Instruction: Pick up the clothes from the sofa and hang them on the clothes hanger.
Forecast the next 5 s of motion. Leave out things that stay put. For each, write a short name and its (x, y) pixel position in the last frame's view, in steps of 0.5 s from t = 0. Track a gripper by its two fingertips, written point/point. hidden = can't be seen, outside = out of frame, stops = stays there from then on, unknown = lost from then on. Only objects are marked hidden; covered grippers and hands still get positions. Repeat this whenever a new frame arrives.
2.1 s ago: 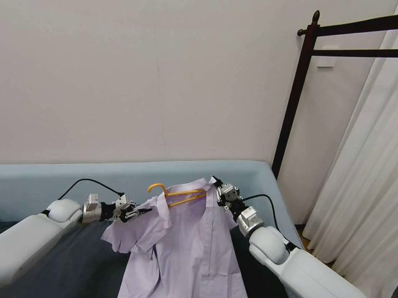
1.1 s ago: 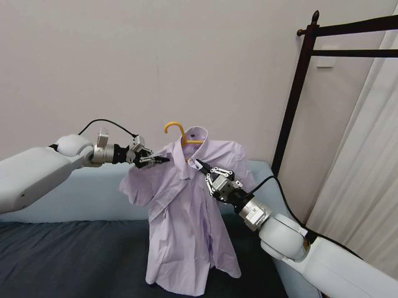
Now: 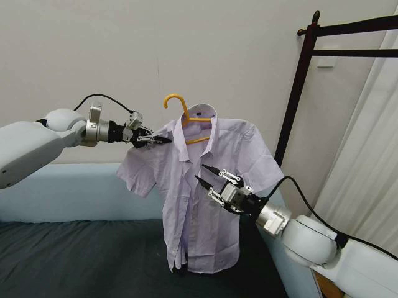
lilac shirt: (201, 179) (200, 178) (210, 190) (220, 201) (222, 207) (221, 210) (221, 213) (228, 212) (245, 206) (242, 201) (241, 201)
orange plastic hanger: (191, 125) (191, 124) (200, 138) (210, 153) (210, 160) (207, 163) (209, 164) (218, 159) (237, 146) (239, 135) (237, 134)
robot's left gripper: (168, 141)/(168, 142) (169, 140)/(169, 140) (187, 153)/(187, 153) (188, 164)/(188, 165) (187, 170)/(187, 170) (186, 172)/(186, 172) (187, 172)/(187, 175) (184, 144)/(184, 161) (179, 136)/(194, 155) (197, 145)/(219, 157) (207, 150)/(220, 156)
robot's right gripper: (205, 166)/(199, 174) (247, 144)/(230, 165) (278, 125)/(262, 149) (253, 140)/(242, 164) (233, 148)/(227, 164) (227, 165)/(227, 168) (225, 167)/(225, 169) (235, 165)/(234, 168) (250, 153)/(248, 154) (250, 141)/(247, 142) (246, 142)/(244, 143)

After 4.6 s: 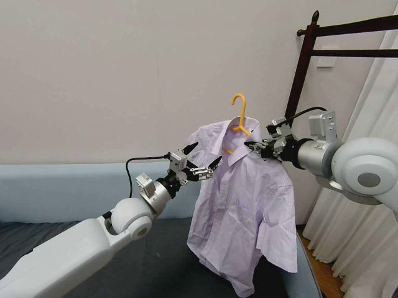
lilac shirt: (241, 200) (240, 201) (240, 199) (242, 199) (251, 198) (275, 190) (287, 181) (294, 165) (296, 152) (297, 149) (295, 148)
orange plastic hanger: (239, 133) (237, 134) (236, 133) (240, 132) (255, 129) (293, 126) (310, 115) (318, 95) (320, 79) (324, 76) (323, 79)
robot's left gripper: (198, 146)/(219, 158) (209, 150)/(219, 155) (215, 150)/(215, 151) (219, 149)/(219, 150) (204, 166)/(216, 170) (150, 190)/(175, 192) (112, 220)/(141, 220) (106, 237)/(135, 233) (105, 234)/(134, 231) (105, 226)/(135, 223) (103, 229)/(133, 225)
robot's right gripper: (250, 141)/(247, 141) (246, 143)/(244, 143) (248, 142)/(245, 143) (249, 140)/(247, 141) (260, 136)/(257, 137) (299, 132)/(296, 132) (324, 123)/(321, 123) (318, 95)/(315, 96) (325, 72)/(322, 72) (330, 82)/(327, 82) (319, 76)/(308, 79)

